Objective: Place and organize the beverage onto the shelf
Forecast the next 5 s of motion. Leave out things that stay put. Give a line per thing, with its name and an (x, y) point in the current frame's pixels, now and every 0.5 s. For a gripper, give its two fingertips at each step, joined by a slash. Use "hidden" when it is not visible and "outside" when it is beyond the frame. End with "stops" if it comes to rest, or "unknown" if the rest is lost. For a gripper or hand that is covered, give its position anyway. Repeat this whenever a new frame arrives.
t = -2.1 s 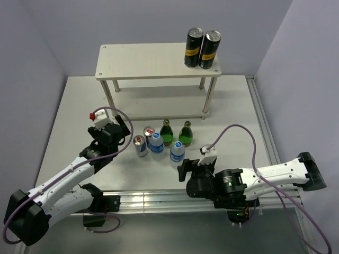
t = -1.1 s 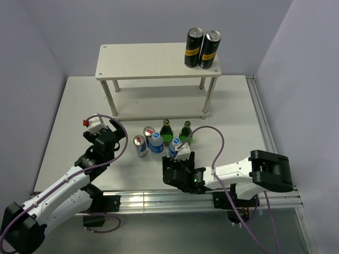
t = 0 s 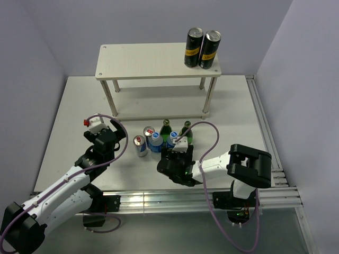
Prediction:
clear bottle with blue label: (173, 146) (174, 144) (163, 142) (146, 80) (147, 50) (155, 42) (155, 40) (150, 41) (145, 40) stops
robot's left gripper: (103, 133)/(120, 125) (103, 133)/(120, 125) (103, 133)/(120, 125) (103, 133)/(120, 125) (104, 133)/(121, 125) (104, 133)/(121, 125) (104, 133)/(121, 125) (104, 133)/(121, 125) (103, 133)/(120, 125) (105, 131)/(122, 124) (124, 135)/(143, 133)
robot's right gripper: (166, 148)/(184, 148) (169, 147)/(179, 147) (158, 150)/(170, 148) (137, 93)/(151, 90) (141, 63)/(154, 60) (150, 55)/(164, 54) (146, 52)/(165, 52) (139, 54)/(158, 54) (136, 63)/(154, 62) (146, 71)/(165, 70) (157, 93)/(178, 92)

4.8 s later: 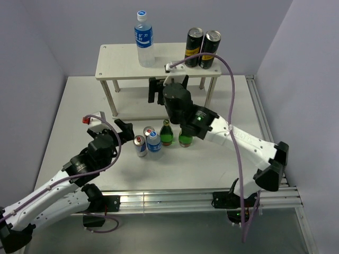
clear bottle with blue label: (154, 145) (154, 145) (154, 145) (152, 143) hidden hidden hidden hidden (120, 39) stops
robot's left gripper: (113, 129)/(131, 124) (142, 153)/(161, 154) (146, 154)/(165, 154) (150, 143)/(162, 143) (147, 146)/(158, 147) (126, 90)/(140, 88) (109, 38)/(124, 36) (115, 44)/(129, 43) (106, 43)/(129, 39) (116, 93)/(140, 91) (128, 147)/(147, 146)
robot's right gripper: (151, 86)/(172, 84) (182, 110)/(202, 110) (190, 120)/(209, 121) (190, 125)/(209, 126) (190, 128)/(208, 128) (189, 129)/(207, 129) (190, 132)/(208, 132) (192, 133)/(210, 134) (191, 134)/(209, 134) (190, 136)/(208, 136) (191, 139)/(210, 139)

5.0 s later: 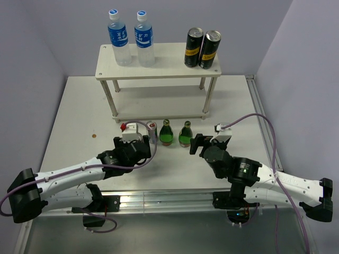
robot's left gripper: (128, 147)/(147, 146) (134, 146)/(152, 144) (131, 142)/(145, 139) (130, 138)/(140, 136) (126, 112)/(136, 109) (123, 102)/(132, 99) (119, 100)/(133, 95) (116, 104)/(133, 100) (129, 124)/(145, 123) (138, 130)/(154, 132) (143, 128)/(158, 130)

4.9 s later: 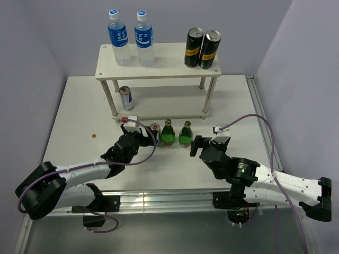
silver and blue Red Bull can: (155, 134) (157, 138) (156, 136) (156, 135) hidden hidden hidden hidden hidden hidden (143, 96)
robot's left gripper: (141, 129)/(157, 131) (146, 130)/(162, 133) (144, 131)/(160, 134) (147, 135)/(162, 138) (151, 127)/(161, 128) (143, 107)/(153, 107) (139, 96)/(148, 95) (135, 95)/(152, 94) (137, 96)/(154, 95) (141, 114)/(159, 115) (140, 130)/(158, 131)
robot's right gripper: (192, 141)/(211, 141) (192, 141)/(211, 141) (192, 142)/(210, 142) (192, 142)/(210, 142) (191, 143)/(210, 143) (191, 143)/(209, 143) (191, 143)/(209, 143) (191, 144)/(209, 143) (191, 144)/(209, 144) (186, 145)/(204, 145) (183, 140)/(200, 141)

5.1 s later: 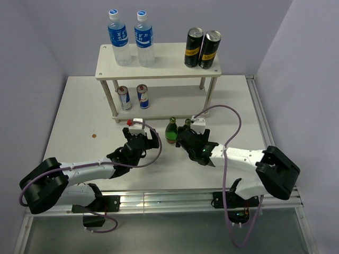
green glass bottle: (186, 133) (187, 131) hidden hidden hidden hidden hidden (194, 97) stops
green glass bottle: (172, 131) (170, 130) (169, 130) (169, 129) (168, 129) (168, 129) (168, 129) (168, 129) (169, 128) (170, 125) (173, 120)
robot's left gripper: (140, 132)/(157, 133) (142, 134)/(159, 136) (142, 135)/(159, 137) (142, 136)/(159, 137) (141, 137)/(159, 138) (141, 138)/(159, 139) (146, 138)/(163, 140) (157, 133)/(174, 136) (165, 126)/(180, 129) (166, 123)/(178, 125) (165, 117)/(178, 120)
robot's right gripper: (181, 138)/(198, 139) (179, 133)/(195, 135) (181, 126)/(194, 128) (184, 121)/(197, 123) (186, 101)/(200, 104) (187, 96)/(200, 99) (185, 95)/(201, 99) (189, 99)/(206, 104) (190, 104)/(208, 109) (196, 120)/(214, 124) (210, 129)/(228, 134)

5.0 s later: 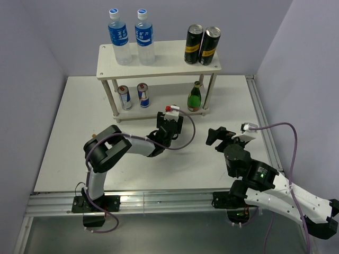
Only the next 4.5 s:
green glass bottle: (173, 120) (178, 104) hidden hidden (176, 95) stops
robot's left gripper: (165, 117)/(178, 120) (170, 101)/(184, 103) (164, 94)/(177, 95) (168, 94)/(180, 95) (172, 94)/(184, 96) (172, 95)/(188, 97) (167, 98)/(184, 99) (147, 125)/(167, 125) (104, 121)/(126, 116) (102, 123)/(124, 118)
robot's right gripper: (210, 129)/(228, 134) (210, 130)/(228, 135) (210, 130)/(228, 135) (210, 130)/(228, 135) (210, 130)/(228, 135) (210, 130)/(228, 135) (210, 130)/(227, 136) (203, 130)/(221, 133) (212, 109)/(231, 112) (213, 109)/(232, 112)

